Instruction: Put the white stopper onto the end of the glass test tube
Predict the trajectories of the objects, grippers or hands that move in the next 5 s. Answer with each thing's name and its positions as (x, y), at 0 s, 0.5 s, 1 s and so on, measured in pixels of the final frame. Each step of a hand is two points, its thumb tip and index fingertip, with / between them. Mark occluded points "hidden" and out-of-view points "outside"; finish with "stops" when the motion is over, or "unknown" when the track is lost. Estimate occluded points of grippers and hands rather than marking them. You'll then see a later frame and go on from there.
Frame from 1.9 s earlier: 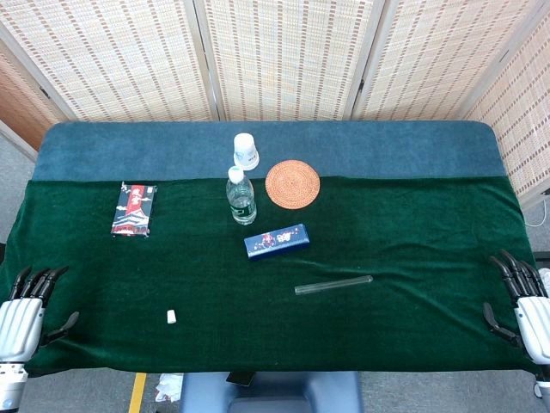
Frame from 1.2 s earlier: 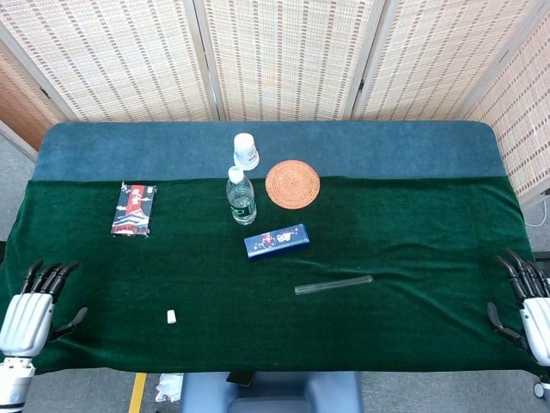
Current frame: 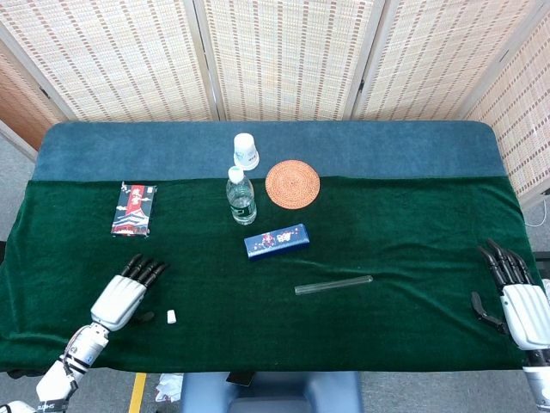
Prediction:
white stopper: (171, 317) (171, 317) (171, 315) (169, 308) (169, 302) stops
left robot hand: (153, 314)/(168, 264) (170, 324)/(189, 276) (174, 322)/(189, 274) (170, 312)/(184, 263) (169, 303)/(183, 256) (169, 303)/(182, 254) (157, 300)/(170, 253) (157, 309)/(166, 280) (167, 311)/(174, 289) stops

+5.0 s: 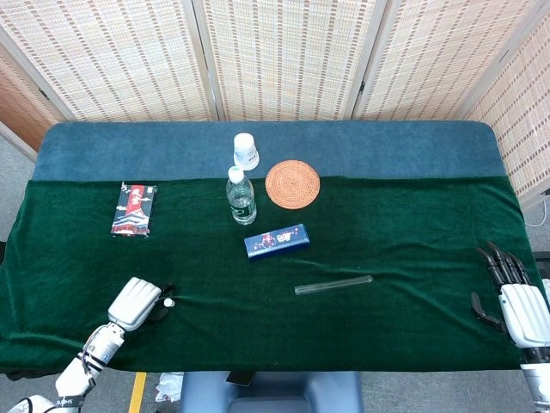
white stopper: (169, 303) (169, 303) (169, 300) (164, 293) (162, 294) (160, 296) (160, 297) (158, 295) (153, 282) (149, 264) (165, 265)
glass test tube: (333, 285) (333, 285) (333, 285) (333, 285) (333, 285) (333, 285) (333, 285) (331, 285) (320, 285) (295, 287) (262, 283)
left robot hand: (167, 309)/(173, 291) (165, 307)/(171, 293) (166, 304)/(172, 292) (162, 296)/(166, 285) (158, 297)/(163, 286) (157, 300)/(162, 288) (157, 300)/(161, 289) (155, 299)/(159, 287) (150, 286)/(153, 274) (144, 268)/(147, 257) (159, 270)/(163, 258)
right robot hand: (473, 293)/(477, 249) (473, 294)/(478, 249) (471, 293)/(475, 249) (432, 290)/(426, 246) (374, 288)/(363, 264) (348, 291)/(338, 273) (341, 291)/(330, 274) (336, 291)/(326, 275) (324, 290)/(317, 275) (297, 292)/(292, 277) (263, 288)/(259, 276)

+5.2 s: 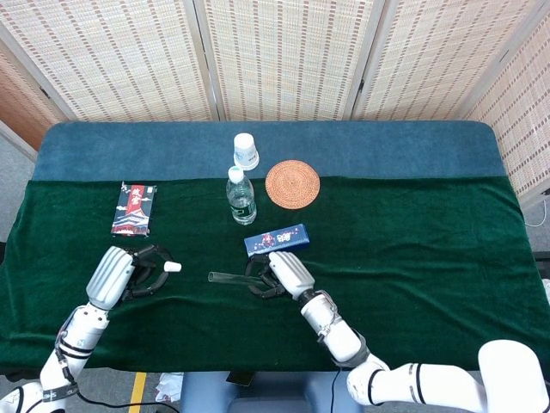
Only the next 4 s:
white stopper: (172, 267) (188, 273) (192, 276) (194, 277) (195, 277) (198, 279) (200, 283) (246, 283) (260, 283)
glass test tube: (250, 281) (242, 280) (238, 281) (236, 281) (235, 282) (238, 281) (243, 279) (284, 276) (296, 274)
left robot hand: (167, 272)/(170, 260) (182, 278)/(187, 266) (187, 282)/(191, 269) (188, 282)/(191, 270) (189, 282)/(193, 270) (186, 282)/(190, 256) (180, 282)/(182, 233) (160, 274)/(156, 225) (158, 275)/(155, 228)
right robot hand: (250, 286)/(247, 274) (242, 286)/(239, 274) (238, 287)/(235, 275) (234, 287)/(232, 275) (231, 288)/(229, 276) (236, 287)/(234, 275) (245, 285)/(242, 274) (289, 281)/(285, 268) (301, 281)/(295, 268)

